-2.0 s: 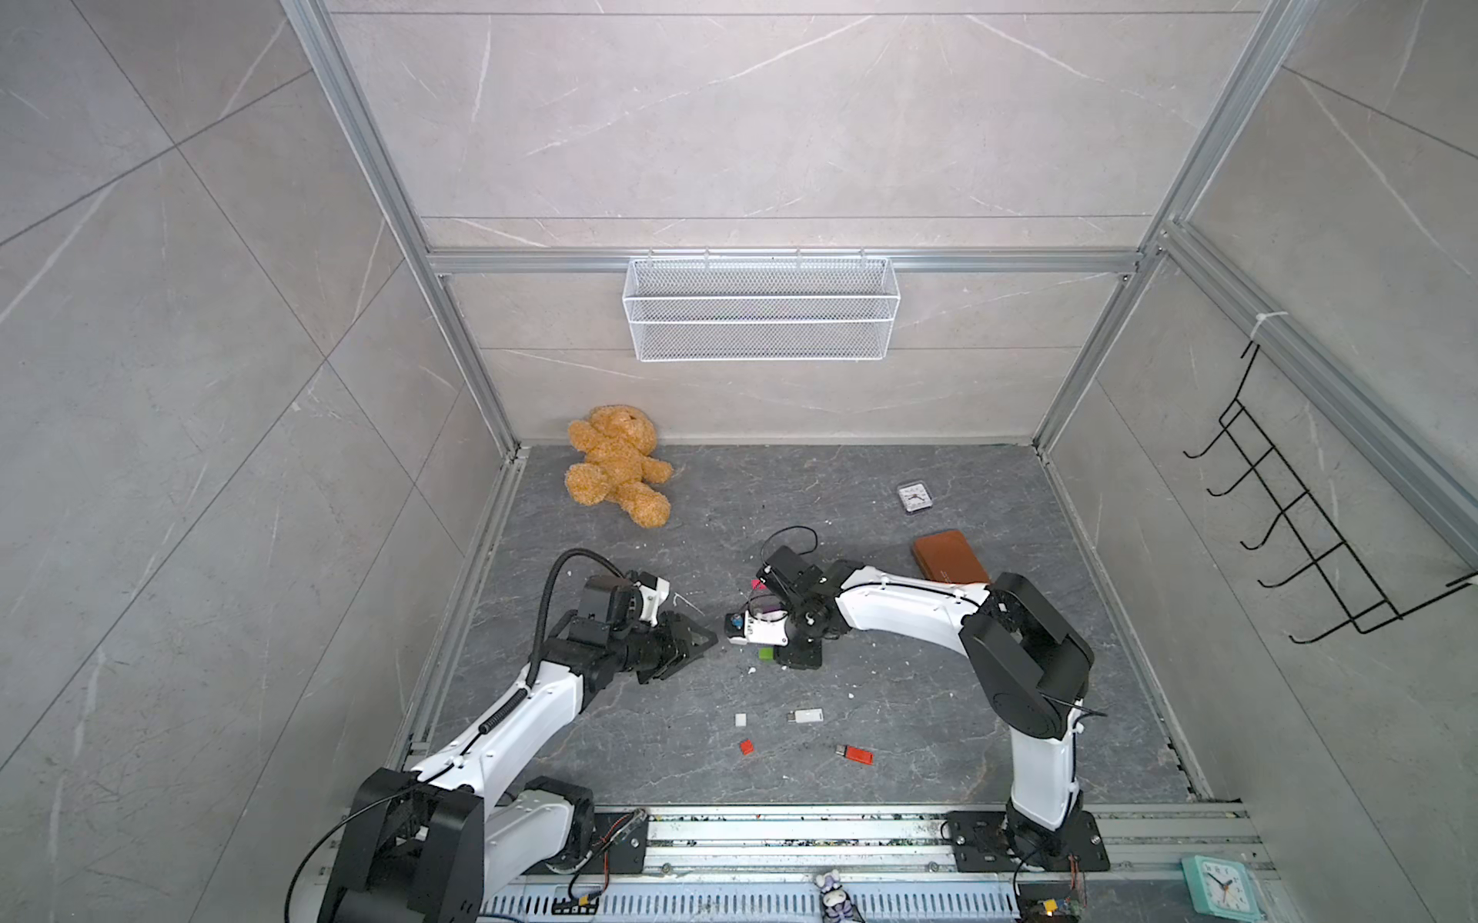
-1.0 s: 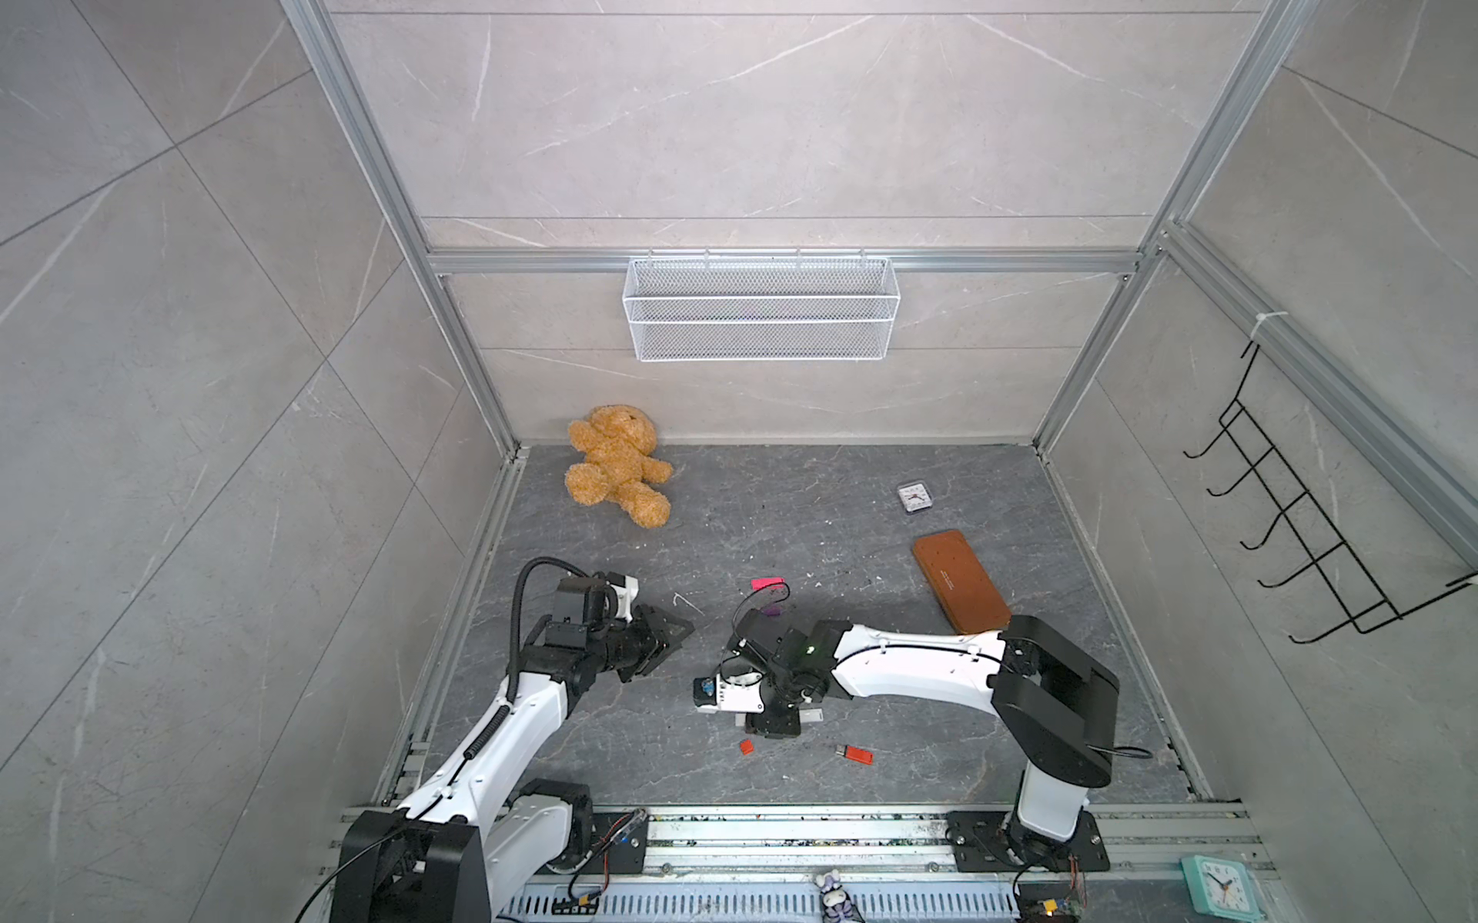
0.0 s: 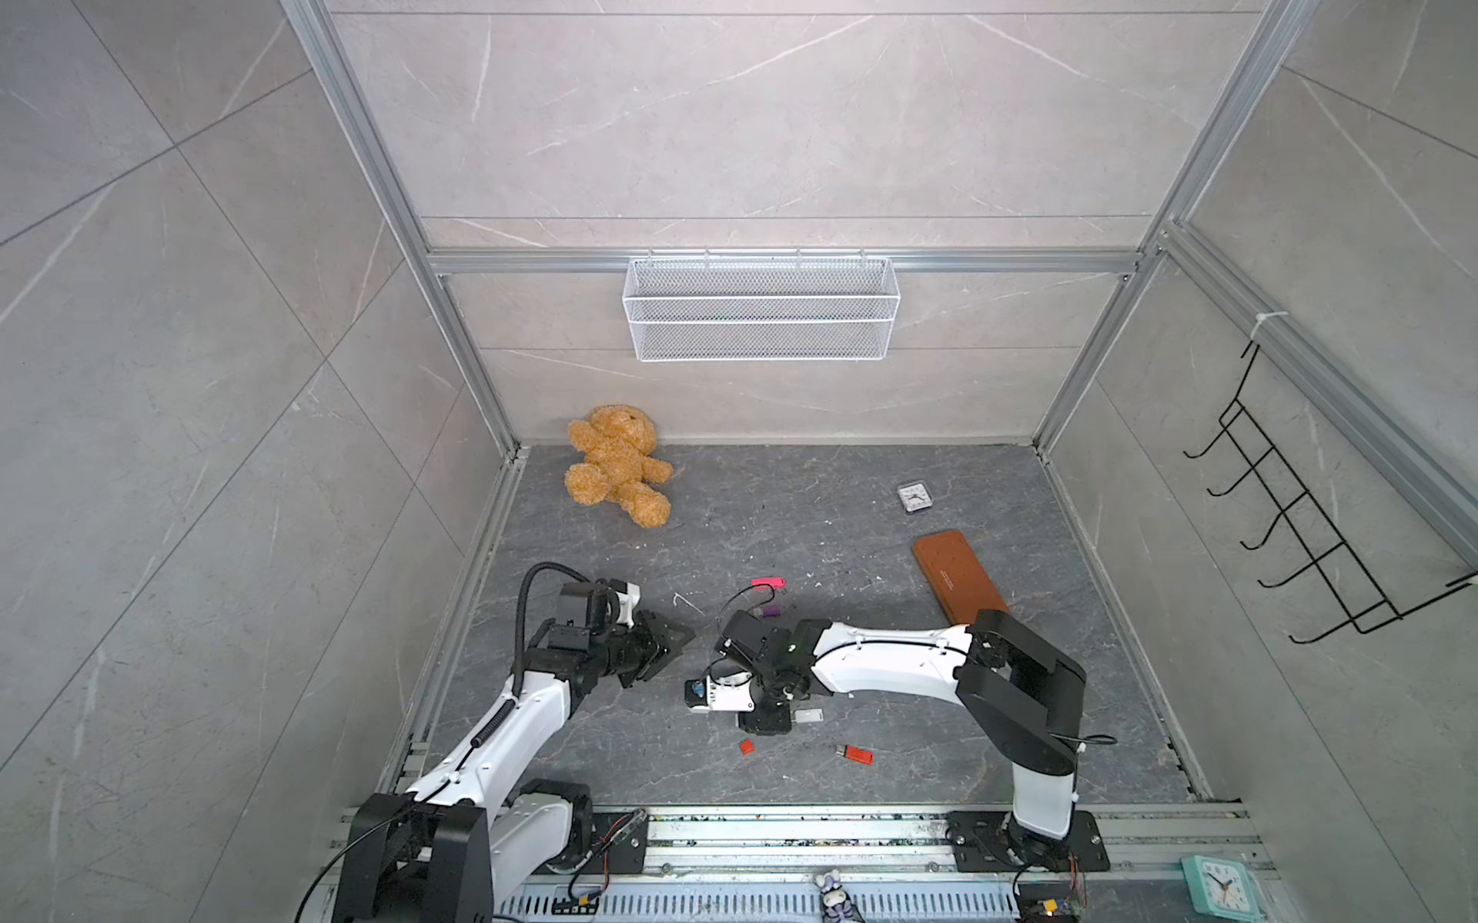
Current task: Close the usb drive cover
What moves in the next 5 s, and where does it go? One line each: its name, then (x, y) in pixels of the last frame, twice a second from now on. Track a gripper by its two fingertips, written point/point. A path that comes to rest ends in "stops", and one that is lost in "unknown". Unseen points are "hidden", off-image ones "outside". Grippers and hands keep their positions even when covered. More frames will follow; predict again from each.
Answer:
white usb cap: hidden hidden (734, 715) (726, 686) (726, 672) (727, 669) hidden (730, 669) stops
robot's left gripper: (681, 647)/(692, 634) (681, 651)/(692, 638) (687, 659)/(697, 647) (709, 666)/(717, 654) (716, 666)/(723, 656) (722, 674)/(728, 665) stops
robot's right gripper: (745, 726)/(744, 706) (744, 722)/(743, 712) (737, 718)/(737, 709) (730, 685)/(731, 676) (732, 676)/(732, 667) (731, 674)/(732, 665) (732, 673)/(733, 663) (762, 679)/(763, 657) (802, 713)/(800, 689) (809, 723)/(806, 698) (813, 721)/(811, 700)

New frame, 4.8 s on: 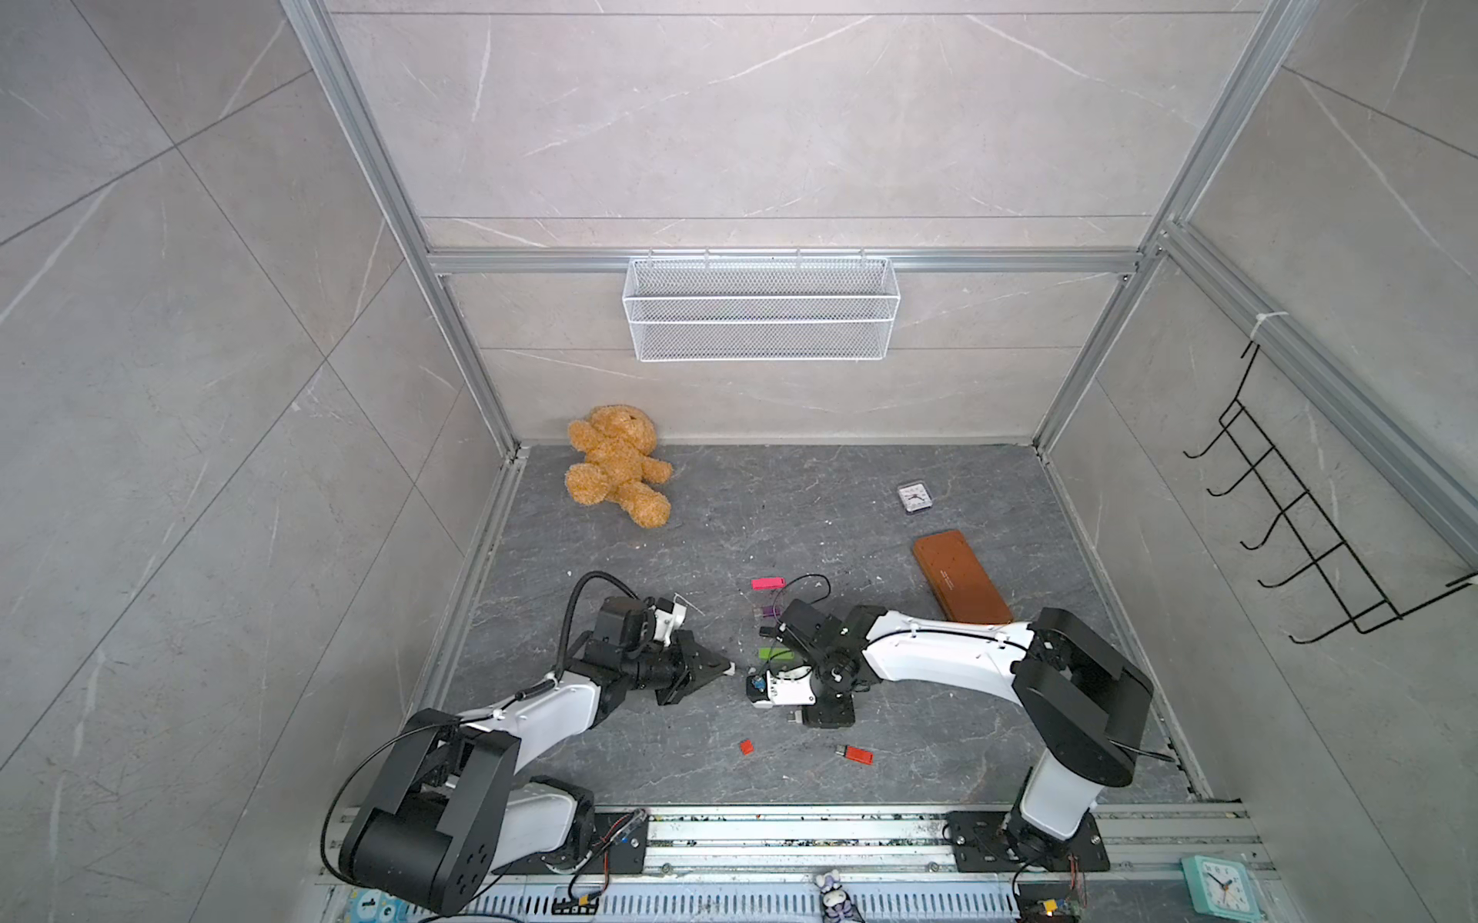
white usb drive: (806, 715) (806, 715) (773, 700) (761, 691) (762, 688) (761, 684) (761, 680) (762, 677) stops
robot's right gripper: (814, 725)/(811, 700) (810, 718)/(809, 707) (774, 704)/(775, 694) (762, 699)/(763, 690) (766, 693)/(767, 684) (767, 690)/(769, 680) (766, 688)/(767, 679) (765, 681)/(767, 672) stops

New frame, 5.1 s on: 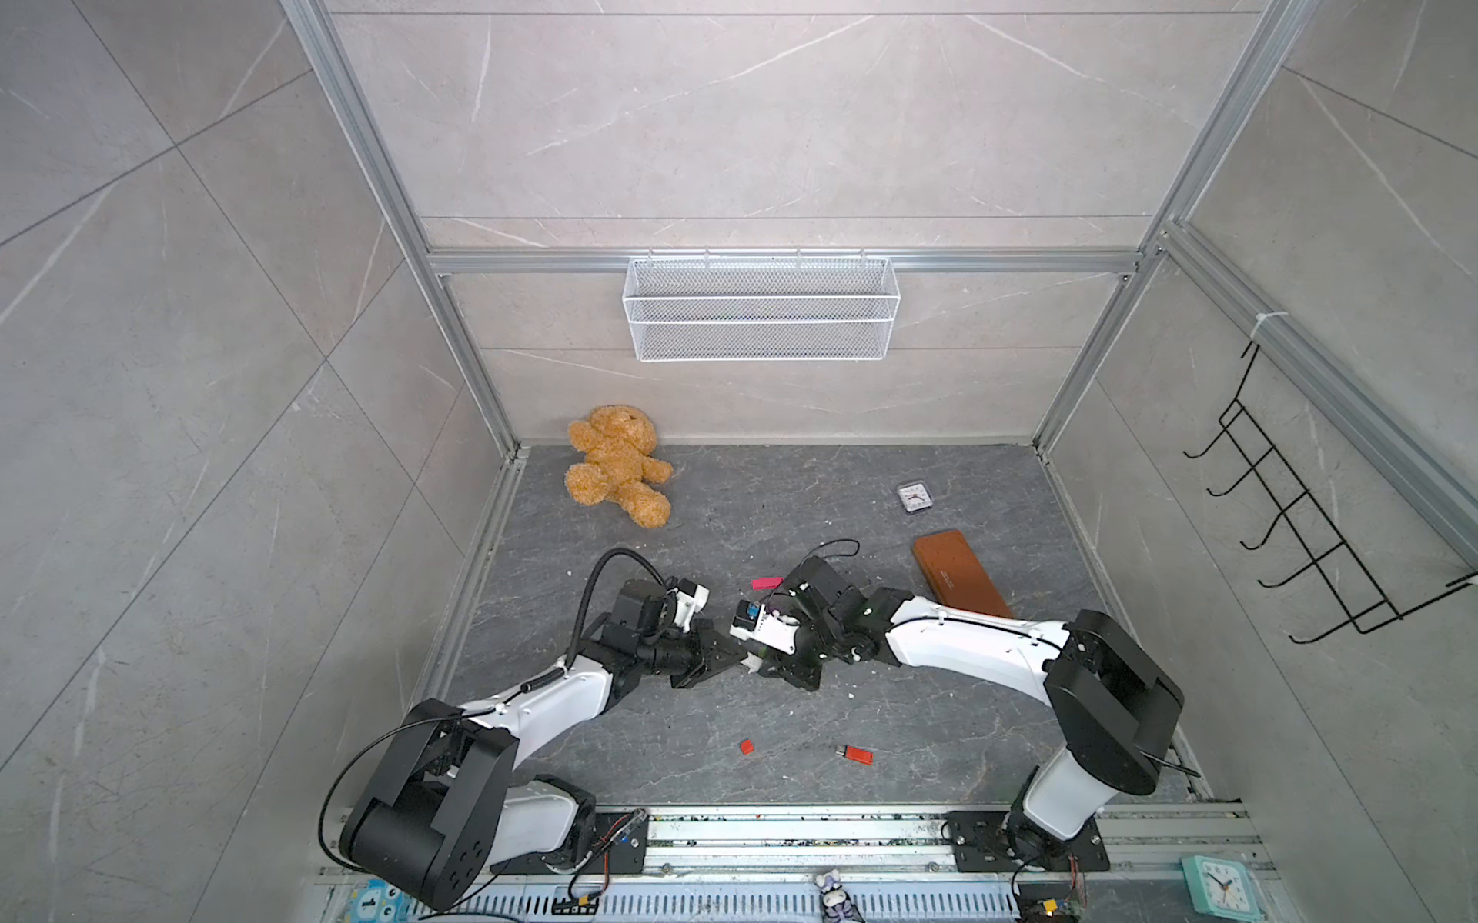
robot's left gripper: (746, 658)/(747, 657) (747, 655)/(749, 654) (749, 652)/(750, 651) (748, 655)/(751, 653) (747, 675)/(759, 667) (722, 660)/(738, 649) (693, 665)/(709, 652) (685, 664)/(700, 650) (675, 662)/(689, 646) stops
robot's right gripper: (759, 671)/(761, 662) (758, 667)/(760, 659) (757, 665)/(760, 657) (760, 668)/(762, 660) (762, 673)/(763, 664) (780, 678)/(781, 669) (786, 683)/(785, 671) (780, 688)/(778, 669) (759, 746)/(752, 723) stops

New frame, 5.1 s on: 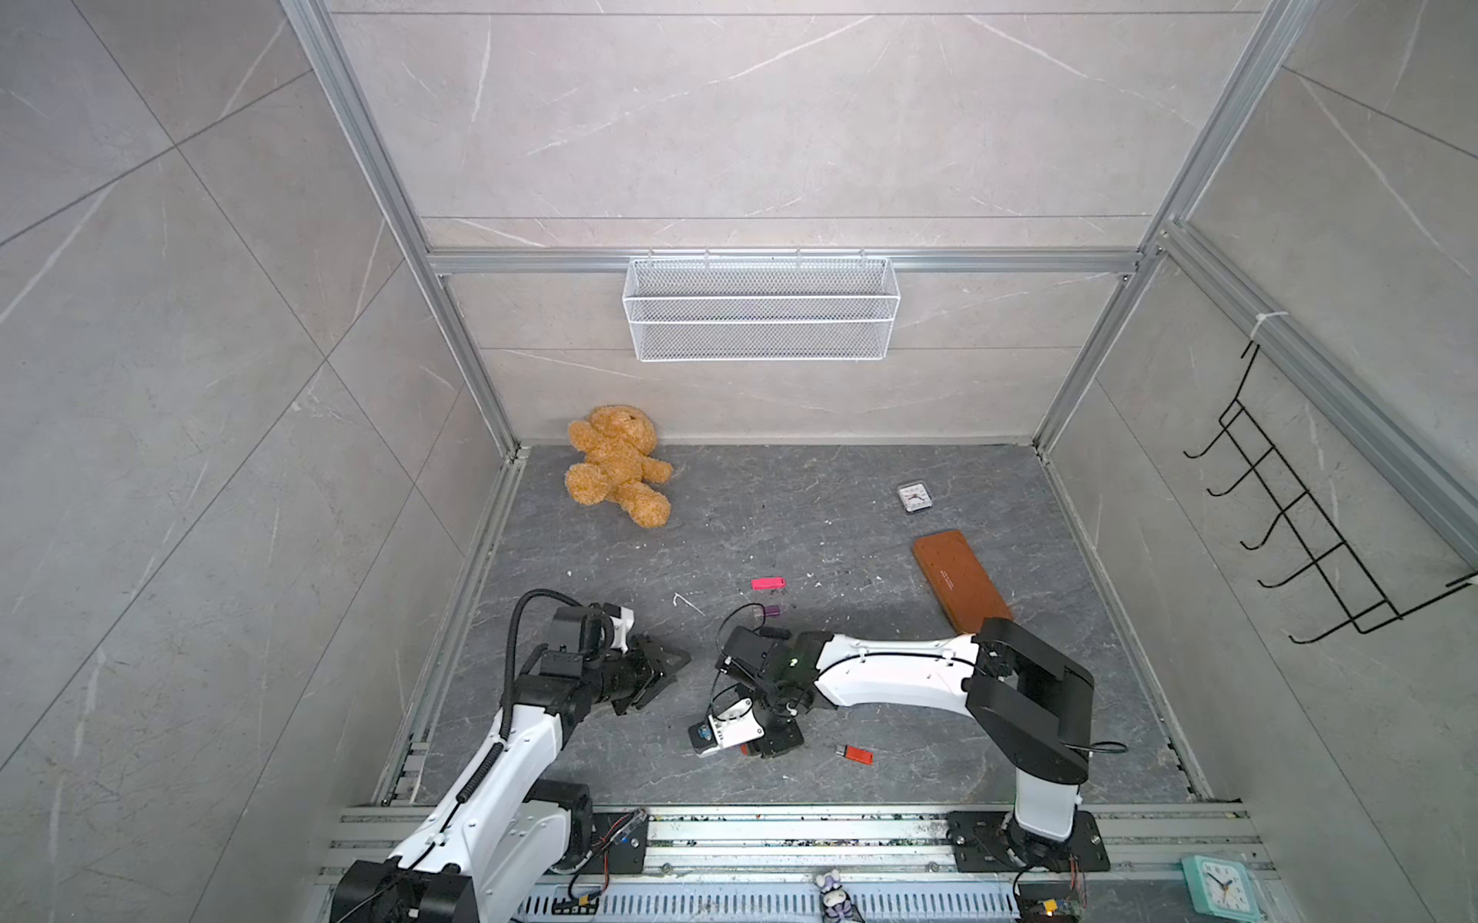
red usb cap: (746, 745) (745, 744) (739, 735) (740, 712) (734, 707) (732, 698) (734, 695) (732, 689) stops
robot's left gripper: (675, 674)/(688, 657) (675, 674)/(688, 657) (675, 673)/(688, 657) (675, 675)/(689, 658) (686, 697)/(698, 679) (702, 702)/(712, 686) (717, 692)/(725, 678) (724, 692)/(732, 679) (727, 689)/(733, 679) (729, 684)/(733, 676) (731, 675)/(734, 671)
robot's right gripper: (751, 751)/(744, 733) (751, 748)/(745, 735) (746, 741)/(742, 730) (742, 717)/(740, 706) (737, 713)/(736, 702) (736, 704)/(735, 693) (737, 701)/(736, 690) (736, 695)/(735, 684) (736, 692)/(736, 681) stops

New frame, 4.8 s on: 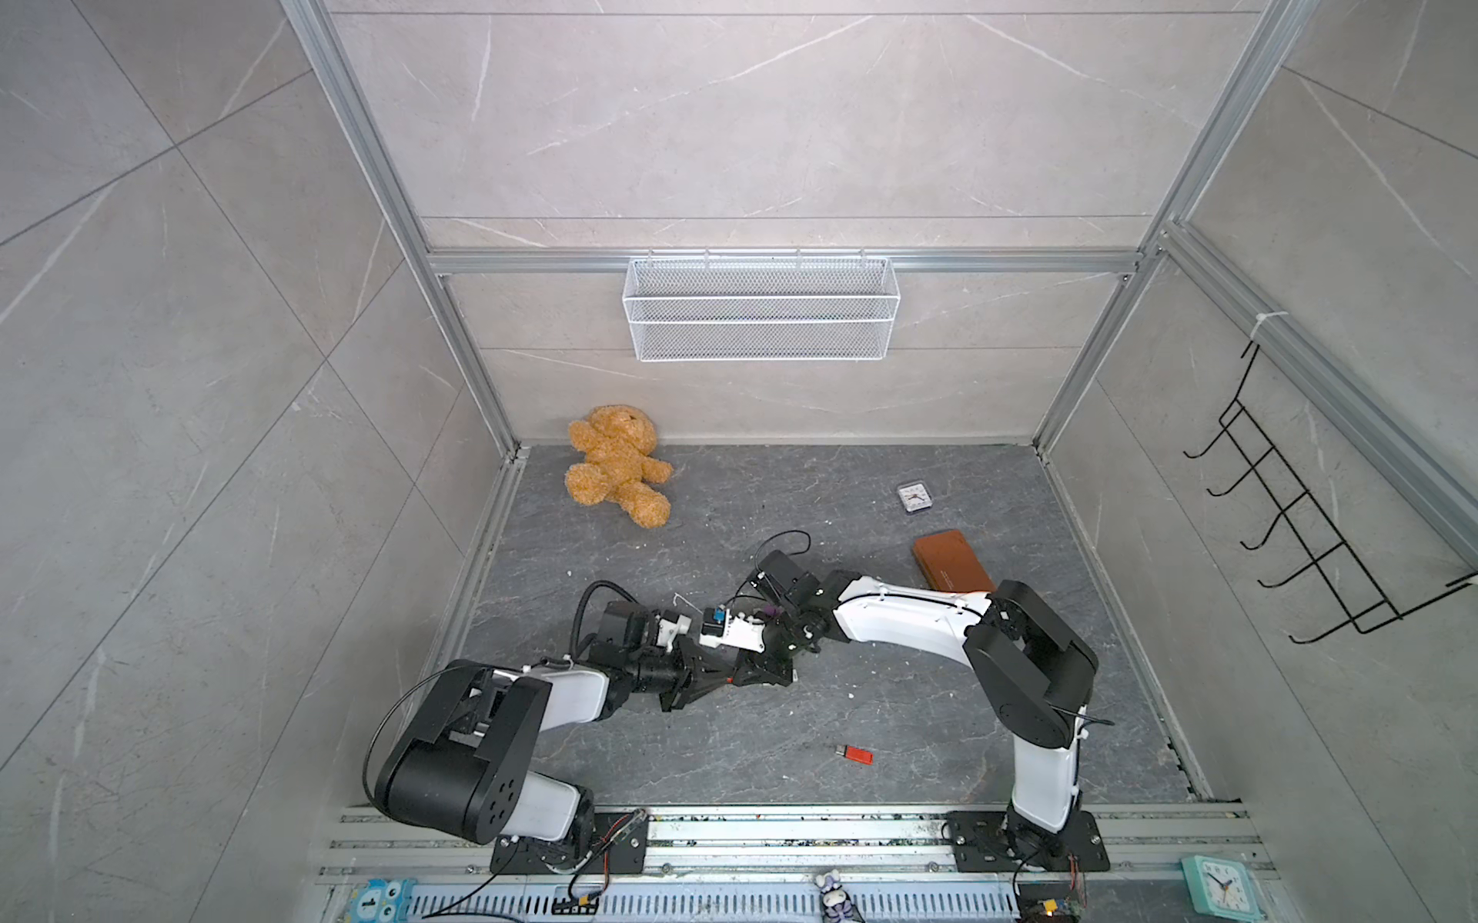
red usb drive: (854, 752) (854, 752) (854, 752) (854, 752) hidden hidden hidden hidden hidden hidden (794, 711)
robot's right gripper: (735, 683)/(735, 673) (735, 684)/(736, 668) (776, 683)/(777, 663) (846, 721)/(847, 698) (862, 758)/(862, 734) (855, 763)/(856, 738) (857, 754)/(857, 739) (808, 730)/(809, 718) (807, 730)/(808, 710) (810, 726)/(811, 712) (798, 715)/(799, 705)

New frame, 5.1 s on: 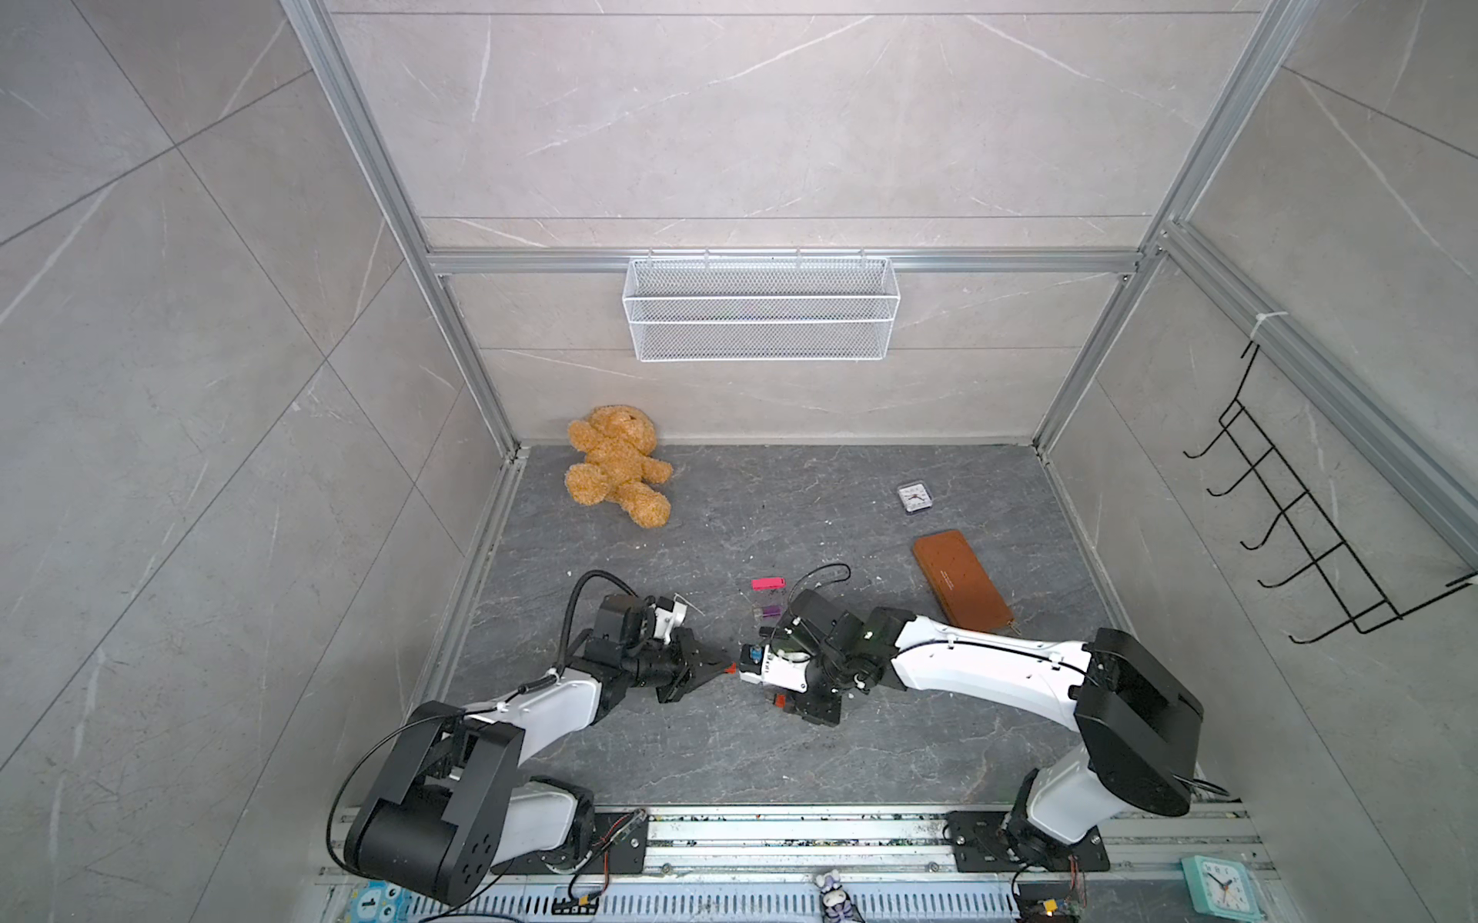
red usb cap: (732, 669) (744, 671) (751, 674) (754, 674) (758, 674) (763, 674) (764, 674) (762, 674) (759, 670) (755, 666) (740, 662)
red usb drive: (787, 704) (774, 688) (774, 683) (774, 683) (776, 683) (776, 681) (775, 680) (774, 677) (770, 673) (766, 669) (753, 664)
robot's right gripper: (788, 708)/(789, 699) (774, 693)/(776, 684) (774, 688)/(776, 679) (776, 689)/(778, 681) (779, 688)/(781, 680) (776, 686)/(779, 677) (774, 683)/(775, 674) (771, 681)/(771, 672) (766, 676)/(768, 668) (765, 672)/(766, 664) (752, 667)/(753, 658)

